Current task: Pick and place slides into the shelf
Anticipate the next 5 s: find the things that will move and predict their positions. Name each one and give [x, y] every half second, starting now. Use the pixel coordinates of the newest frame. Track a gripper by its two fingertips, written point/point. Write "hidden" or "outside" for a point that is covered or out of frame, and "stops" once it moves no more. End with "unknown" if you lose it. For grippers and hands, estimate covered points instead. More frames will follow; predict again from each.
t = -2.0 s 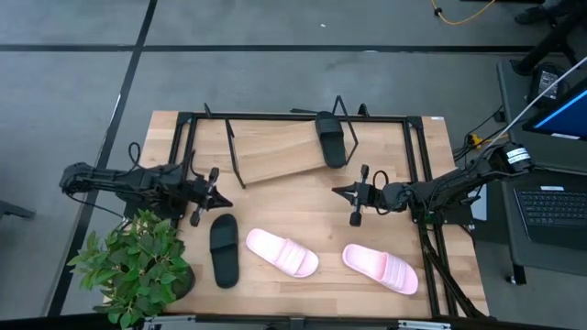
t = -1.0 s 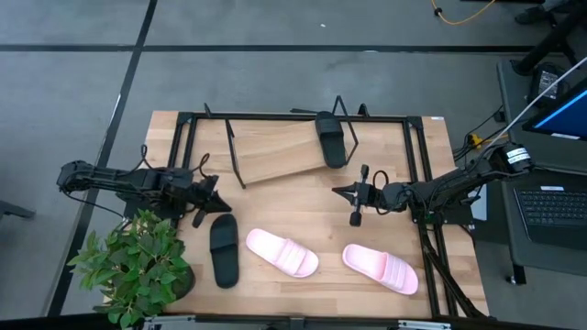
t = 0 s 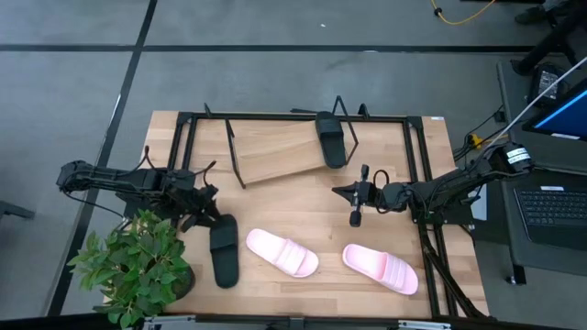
black slide sandal: [224, 251] [224, 251] [224, 251] [224, 251] [224, 253] [224, 253] [224, 253] [224, 253] [223, 257] [227, 256] [243, 242]
robot's left gripper: [223, 223]/[219, 229] [221, 223]/[219, 228] [224, 221]/[222, 226] [225, 226]/[223, 231] [222, 229]/[221, 233] [222, 227]/[222, 231] [220, 232]/[220, 236] [218, 234]/[218, 238] [218, 240]/[218, 240] [222, 239]/[222, 240] [232, 236]/[232, 236]

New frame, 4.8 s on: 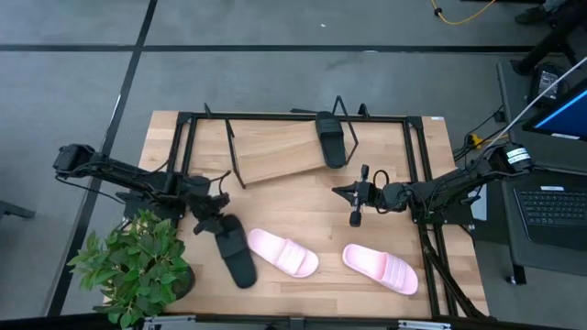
black slide sandal: [236, 251] [255, 229] [272, 207] [281, 188] [284, 180] [285, 176] [284, 175] [284, 175] [287, 172] [292, 169] [296, 166]
robot's left gripper: [229, 237]/[229, 237] [239, 228]/[239, 228] [256, 204]/[256, 204] [267, 188]/[267, 188] [271, 178]/[271, 178] [271, 173]/[271, 173] [271, 173]/[271, 173] [271, 172]/[271, 172] [273, 169]/[273, 169] [285, 170]/[285, 170] [285, 164]/[285, 164]
robot's right gripper: [332, 190]/[332, 190] [332, 190]/[332, 190] [332, 188]/[332, 188] [322, 192]/[322, 191] [312, 188]/[312, 187] [301, 188]/[300, 186] [295, 185]/[293, 182] [292, 184]/[290, 181] [292, 181]/[290, 178] [294, 177]/[292, 174] [295, 176]/[293, 173]

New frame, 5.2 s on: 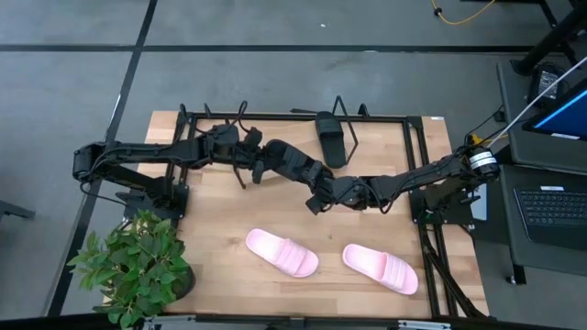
black slide sandal: [298, 165] [298, 165] [297, 166] [298, 165] [300, 162] [302, 149] [298, 138] [293, 139] [293, 139] [297, 139] [300, 138]
robot's left gripper: [285, 162]/[285, 162] [284, 163]/[284, 163] [284, 163]/[284, 164] [283, 158]/[284, 164] [276, 149]/[276, 159] [271, 173]/[271, 174] [268, 200]/[268, 200] [263, 209]/[263, 209] [261, 215]/[261, 215] stops
robot's right gripper: [296, 174]/[294, 170] [296, 173]/[295, 171] [296, 171]/[296, 171] [298, 167]/[298, 167] [300, 164]/[300, 164] [304, 148]/[304, 148] [302, 134]/[302, 134] [291, 131]/[291, 130] [291, 130]/[291, 130] [297, 126]/[297, 125] [298, 126]/[298, 126]

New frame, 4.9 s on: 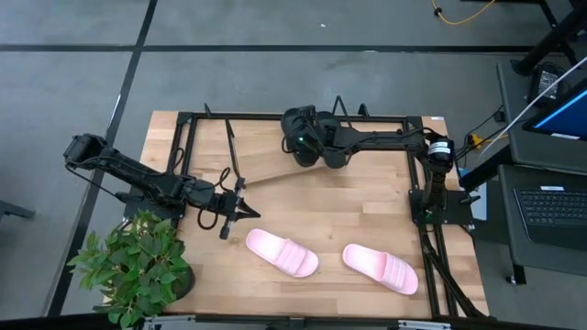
robot's right gripper: [298, 126]/[298, 126] [298, 128]/[298, 128] [300, 127]/[300, 126] [301, 128]/[301, 127] [305, 128]/[305, 128] [308, 129]/[308, 129] [308, 129]/[308, 129] [307, 131]/[307, 131] [310, 133]/[309, 131] stops

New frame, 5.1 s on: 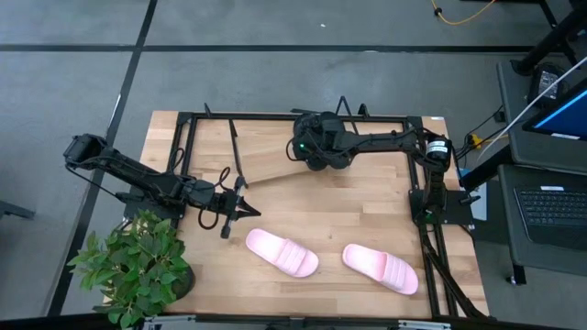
robot's right gripper: [308, 137]/[307, 134] [306, 140]/[306, 137] [307, 139]/[306, 136] [305, 134]/[304, 132] [305, 134]/[304, 132] [297, 142]/[295, 137] [298, 145]/[297, 136] [324, 161]/[326, 157] [339, 195]/[341, 190] [347, 211]/[349, 206] [358, 219]/[360, 215]

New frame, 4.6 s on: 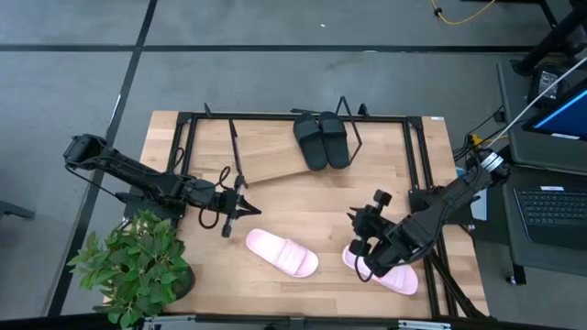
robot's left gripper: [261, 212]/[261, 212] [261, 212]/[261, 212] [261, 215]/[261, 215] [261, 216]/[261, 216] [262, 221]/[262, 221] [267, 231]/[267, 231] [277, 238]/[277, 238] [280, 236]/[278, 242] [283, 232]/[281, 238] [290, 235]/[288, 241] [293, 243]/[291, 248]
robot's right gripper: [348, 214]/[350, 209] [359, 219]/[361, 214] [361, 215]/[363, 211] [360, 219]/[362, 214] [358, 221]/[360, 217] [355, 224]/[357, 220] stops

